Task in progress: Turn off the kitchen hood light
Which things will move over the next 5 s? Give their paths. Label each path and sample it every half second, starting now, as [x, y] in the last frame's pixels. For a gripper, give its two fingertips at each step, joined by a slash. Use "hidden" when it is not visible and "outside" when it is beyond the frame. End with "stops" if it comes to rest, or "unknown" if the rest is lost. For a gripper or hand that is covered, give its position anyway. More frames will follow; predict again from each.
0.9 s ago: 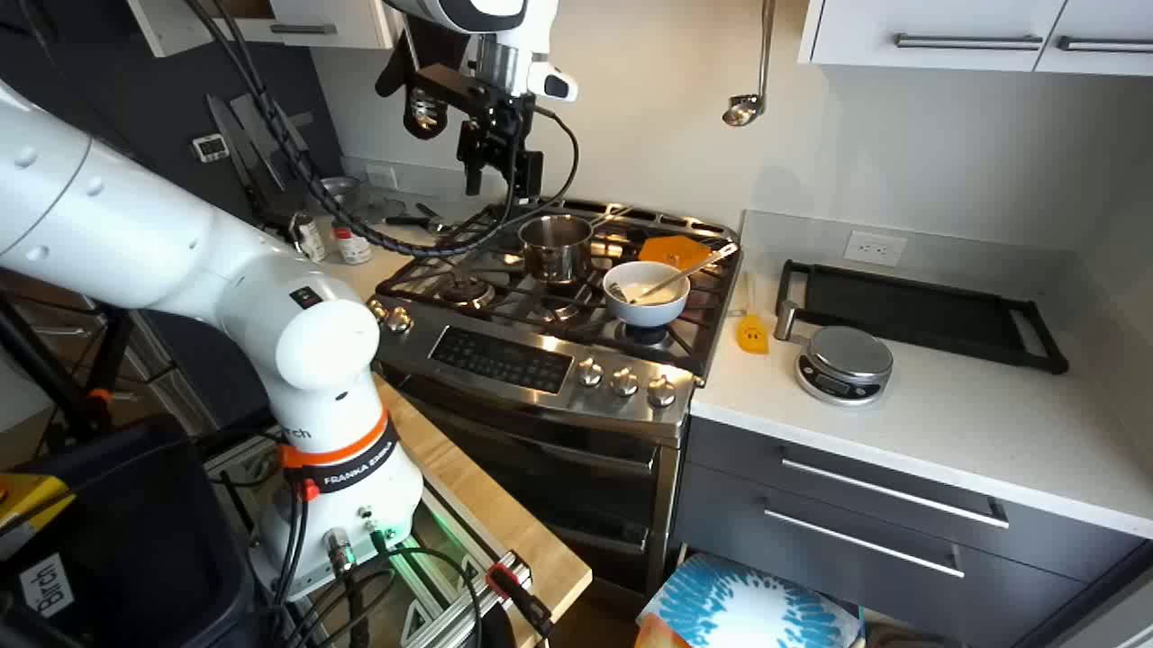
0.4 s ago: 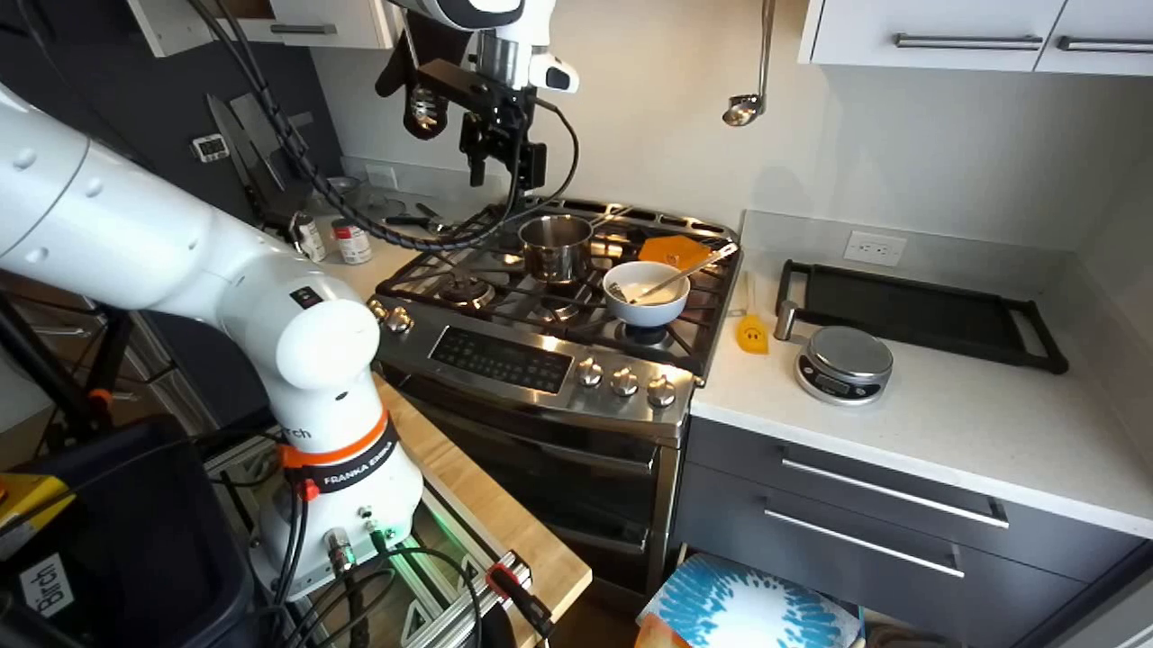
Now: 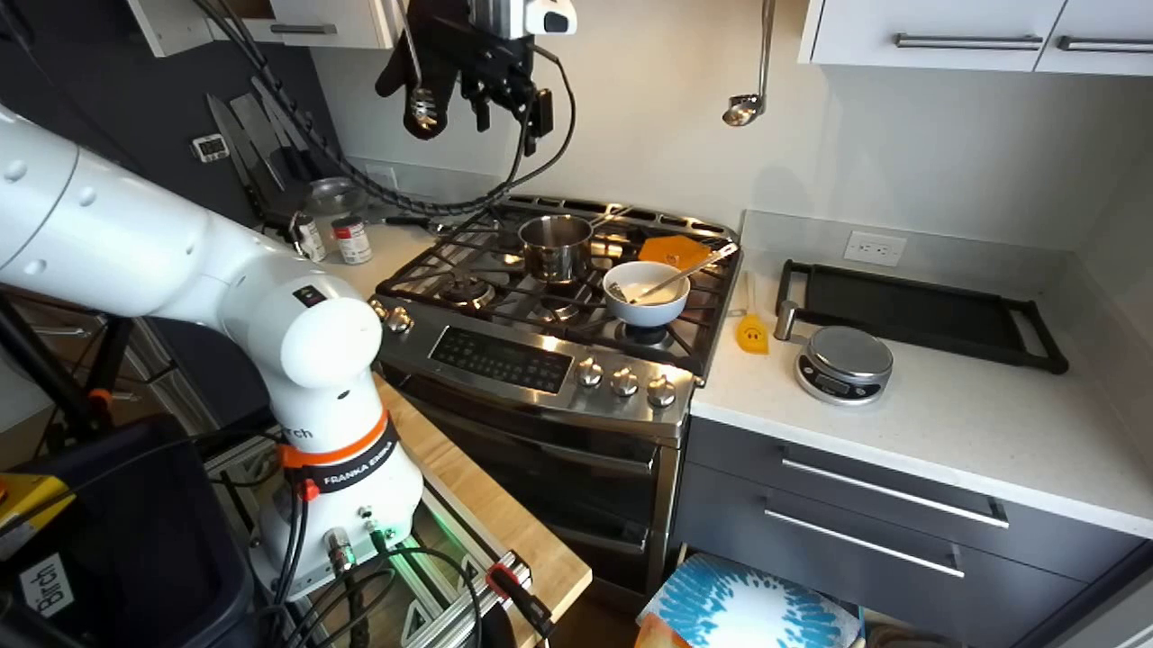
black two-finger robot gripper: [483, 128]/[530, 153] [477, 27]/[533, 49] outside outside outside outside outside outside outside outside outside

